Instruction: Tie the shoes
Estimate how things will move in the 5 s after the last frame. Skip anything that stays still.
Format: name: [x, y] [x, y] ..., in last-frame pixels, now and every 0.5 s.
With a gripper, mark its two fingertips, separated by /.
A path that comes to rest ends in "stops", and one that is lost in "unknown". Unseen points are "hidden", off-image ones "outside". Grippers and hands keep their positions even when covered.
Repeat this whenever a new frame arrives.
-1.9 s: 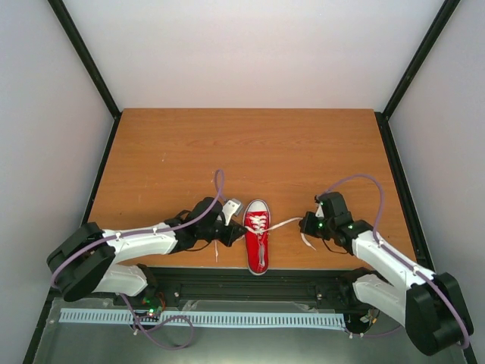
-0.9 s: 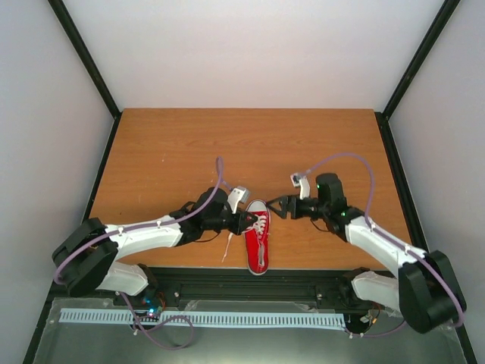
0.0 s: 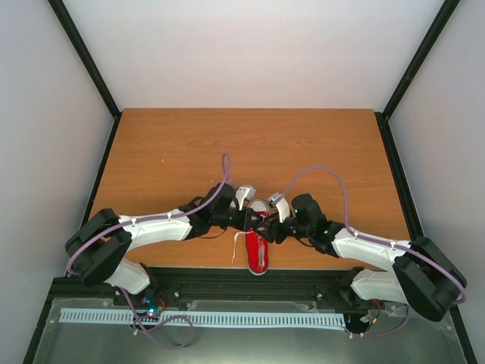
red sneaker: [258, 237] [258, 237] [258, 237] [258, 237] [258, 237] [259, 235] [256, 233] [246, 235] stops
white shoelace: [253, 229] [253, 231] [251, 231] [251, 231] [251, 231] [254, 231] [254, 231] [249, 231] [247, 233] stops
robot's left gripper: [262, 219]/[262, 220] [261, 217]/[262, 217] [217, 209]/[234, 207] [216, 210]/[227, 209] [224, 205]/[224, 205] [256, 229]/[256, 229] [271, 245]/[271, 246] [265, 246]/[265, 246] [259, 242]/[266, 256] [236, 206]/[247, 210] [242, 213]/[249, 214]
robot's right gripper: [253, 228]/[262, 221] [259, 222]/[259, 222] [259, 221]/[259, 221] [258, 222]/[258, 222] [258, 222]/[258, 222] [254, 220]/[255, 220] [249, 222]/[249, 221] [239, 222]/[239, 222] [242, 224]/[242, 224] stops

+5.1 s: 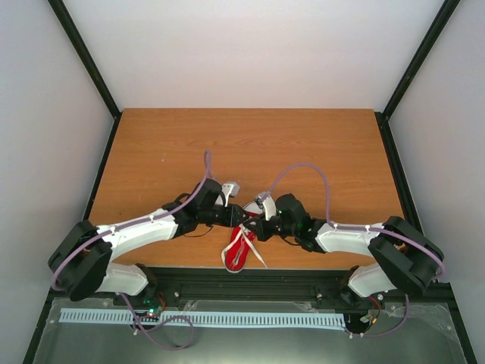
robot's left gripper: [243, 215]/[248, 216] [246, 216]/[246, 216] [246, 216]/[246, 216] [245, 216]/[246, 216] [245, 217]/[245, 217] [245, 218]/[245, 219] [241, 230]/[242, 230] [234, 242]/[235, 242] [221, 246]/[229, 247] [218, 224]/[231, 222] [235, 208]/[249, 205]
robot's right gripper: [244, 224]/[244, 224] [243, 225]/[253, 218] [247, 249]/[256, 243] [250, 246]/[251, 245] [247, 245]/[252, 242] [248, 247]/[248, 247] [255, 238]/[256, 238] [250, 230]/[251, 230] [250, 233]/[250, 233] [252, 239]/[252, 239] [251, 244]/[252, 244]

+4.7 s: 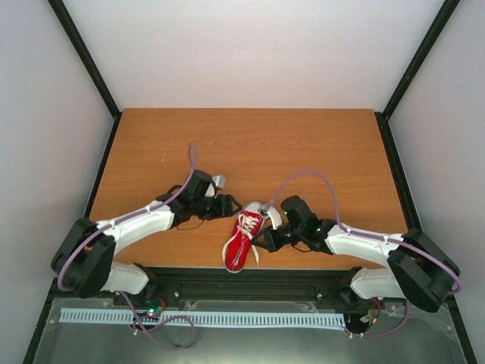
robot's left gripper: [226, 210]/[240, 207] [238, 211]/[248, 209] [241, 214]/[248, 213] [247, 205]/[247, 205] [250, 209]/[250, 210] [243, 240]/[243, 240] [235, 248]/[236, 249] [223, 248]/[234, 249] [223, 230]/[232, 229] [229, 230]/[235, 229] [232, 229]/[237, 227]
robot's right gripper: [252, 242]/[252, 241] [251, 244]/[251, 244] [251, 244]/[251, 244] [252, 242]/[252, 242] [254, 240]/[255, 240] [257, 236]/[258, 236] [248, 230]/[248, 230] [246, 234]/[246, 234] stops

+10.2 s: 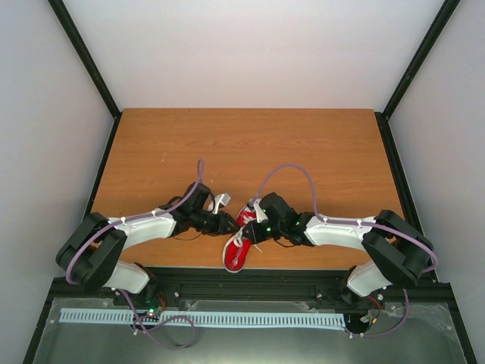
robot's left gripper: [235, 230]/[240, 229] [235, 230]/[242, 229] [236, 228]/[243, 226] [237, 227]/[244, 225] [241, 228]/[244, 227] [242, 226]/[243, 226] [241, 226]/[241, 226] [241, 226]/[241, 226] [238, 224]/[238, 224] [236, 221]/[236, 221] [237, 217]/[237, 217]
robot's right gripper: [241, 233]/[241, 233] [242, 234]/[242, 234] [242, 234]/[242, 234] [241, 234]/[242, 234] [241, 234]/[242, 234] [244, 231]/[244, 231] [248, 232]/[257, 228] [237, 241]/[245, 235] [245, 239]/[245, 239] [252, 251]/[252, 251] [255, 256]/[255, 256]

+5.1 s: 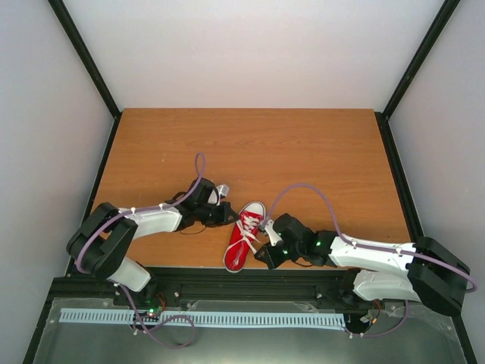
robot's left gripper: [237, 217]/[237, 217] [238, 214]/[238, 214] [237, 213]/[237, 213] [236, 211]/[236, 211] [240, 214]/[244, 214] [230, 214]/[241, 213] [224, 219]/[236, 219] [223, 221]/[235, 220] [224, 221]/[236, 220] [231, 226]/[241, 225] [237, 226]/[244, 226]
robot's right gripper: [256, 257]/[256, 257] [259, 261]/[259, 261] [259, 266]/[259, 266] [259, 268]/[259, 267] [254, 254]/[268, 247] [264, 229]/[274, 229] [254, 236]/[259, 235] [252, 237]/[253, 237] [257, 235]/[257, 235] [266, 242]/[267, 242] [271, 245]/[273, 245]

